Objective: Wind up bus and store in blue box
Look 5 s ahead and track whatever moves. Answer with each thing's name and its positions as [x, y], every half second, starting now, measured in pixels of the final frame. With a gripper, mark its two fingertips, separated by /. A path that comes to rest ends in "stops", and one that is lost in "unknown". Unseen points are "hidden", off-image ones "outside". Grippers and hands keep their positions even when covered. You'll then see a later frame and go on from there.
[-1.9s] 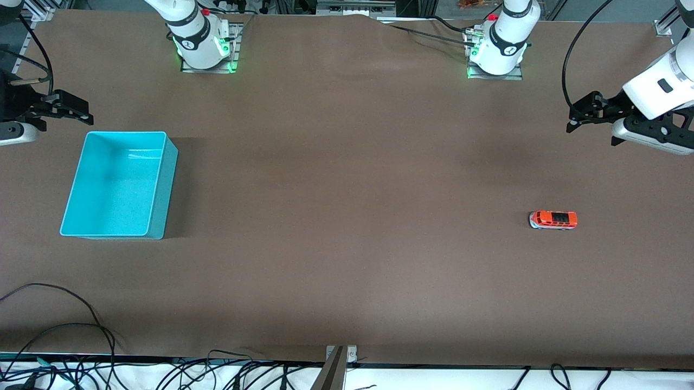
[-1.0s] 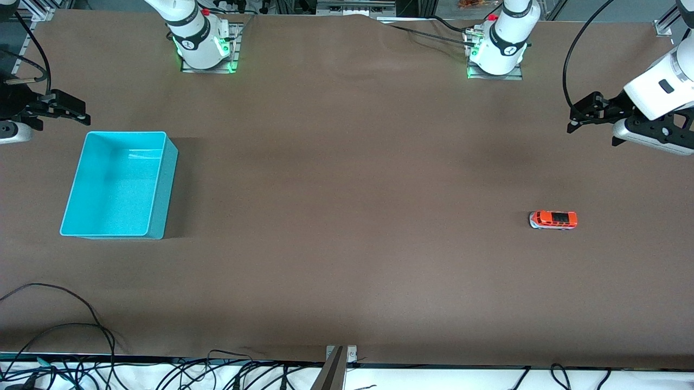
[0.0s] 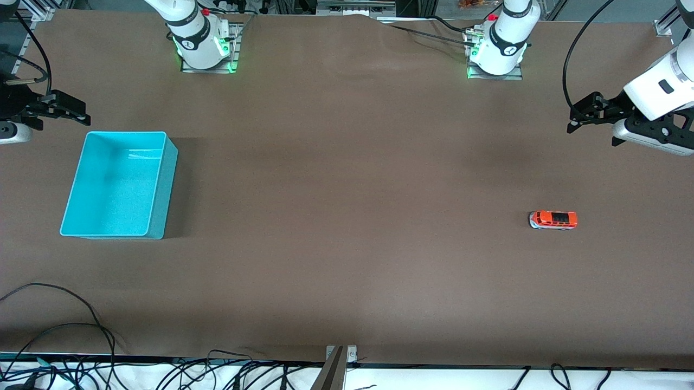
orange toy bus: [553, 220] [553, 220] [553, 220] [553, 220] [553, 220] [553, 220] [553, 220] [553, 219] [552, 219] [557, 217] [579, 216]
robot's left gripper: [571, 129]/[612, 141] [572, 129]/[613, 141] [594, 134]/[635, 150] [616, 157]/[653, 183] [617, 193]/[637, 224] [578, 200]/[588, 230] [558, 202]/[563, 230] [553, 206]/[555, 226] [553, 210]/[554, 225] [556, 210]/[557, 224] [580, 208]/[581, 222]

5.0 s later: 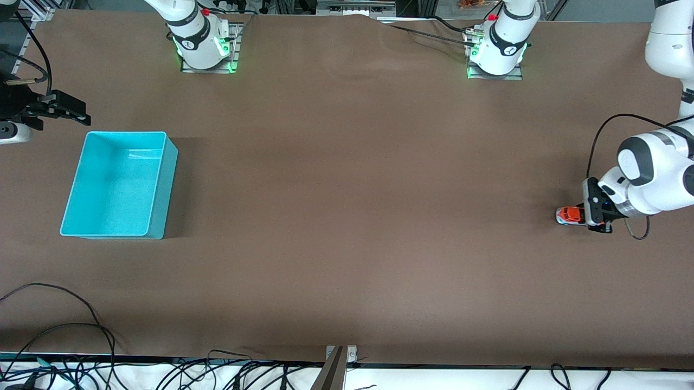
orange toy bus: [579, 216] [609, 212] [623, 211] [624, 207] [617, 203] [580, 202] [510, 200] [393, 196] [232, 190] [197, 187] [197, 187]
robot's left gripper: [580, 208]/[581, 222] [611, 205]/[613, 219] [626, 203]/[629, 217] [628, 203]/[631, 216] [616, 193]/[621, 218] [620, 196]/[625, 224] [642, 192]/[648, 221] [644, 185]/[657, 216] [612, 186]/[631, 218] [575, 181]/[598, 211] [571, 174]/[598, 203]
robot's right gripper: [44, 126]/[87, 121] [44, 125]/[87, 121] [44, 126]/[87, 121] [44, 126]/[87, 121] [44, 126]/[87, 121] [44, 126]/[88, 121] [44, 126]/[87, 121] [44, 126]/[87, 121] [51, 128]/[93, 126] [61, 141]/[101, 140] [98, 165]/[134, 168]

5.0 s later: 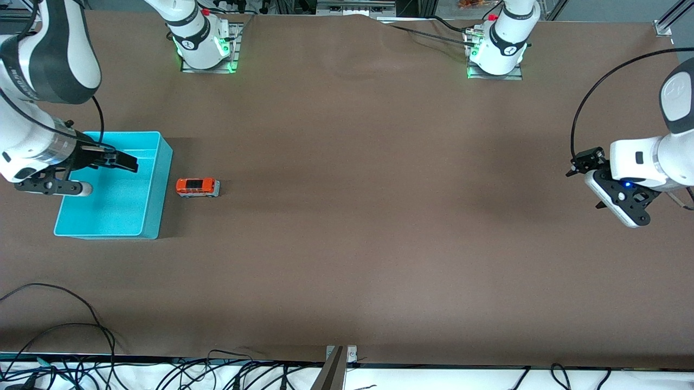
orange toy bus: [197, 187] [197, 187] [197, 187] [197, 187] [197, 187] [197, 187] [197, 187] [195, 186] [183, 178] [157, 160] [117, 149]
robot's left gripper: [571, 174]/[598, 203] [599, 164]/[636, 191] [549, 142]/[592, 154] [554, 122]/[598, 132] [549, 117]/[592, 127] [550, 121]/[593, 130] [561, 123]/[606, 131] [564, 113]/[609, 121] stops
robot's right gripper: [98, 165]/[134, 168] [131, 172]/[164, 176] [158, 175]/[186, 185] [172, 177]/[190, 197] [186, 171]/[194, 196] [192, 171]/[194, 197] [197, 175]/[199, 200] [196, 179]/[198, 199] [184, 179]/[187, 193] [157, 156]/[165, 171] [113, 146]/[129, 156]

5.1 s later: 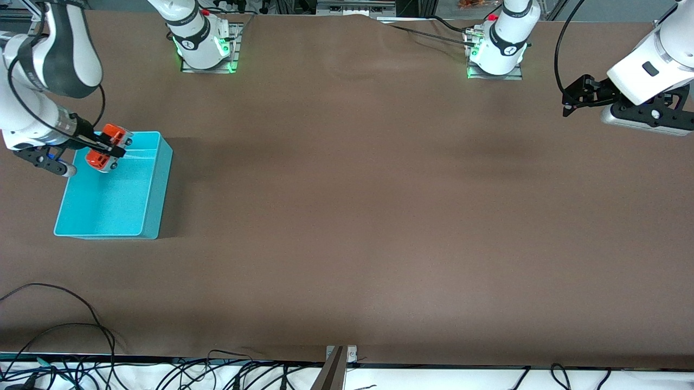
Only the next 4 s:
orange toy bus: [108, 147] [95, 156] [114, 171] stops
robot's left gripper: [567, 112]/[612, 120] [567, 112]/[612, 120] [567, 112]/[612, 120] [566, 114]/[611, 122] [570, 116]/[616, 124] [572, 117]/[619, 125] [572, 117]/[618, 124] [573, 118]/[620, 125] [590, 129]/[637, 133]
robot's right gripper: [102, 145]/[119, 153] [92, 155]/[108, 160] [109, 170]/[125, 174] [114, 172]/[129, 176] [90, 167]/[117, 173] [56, 143]/[90, 150] [56, 124]/[94, 131] [112, 138]/[149, 146] [107, 142]/[145, 147]

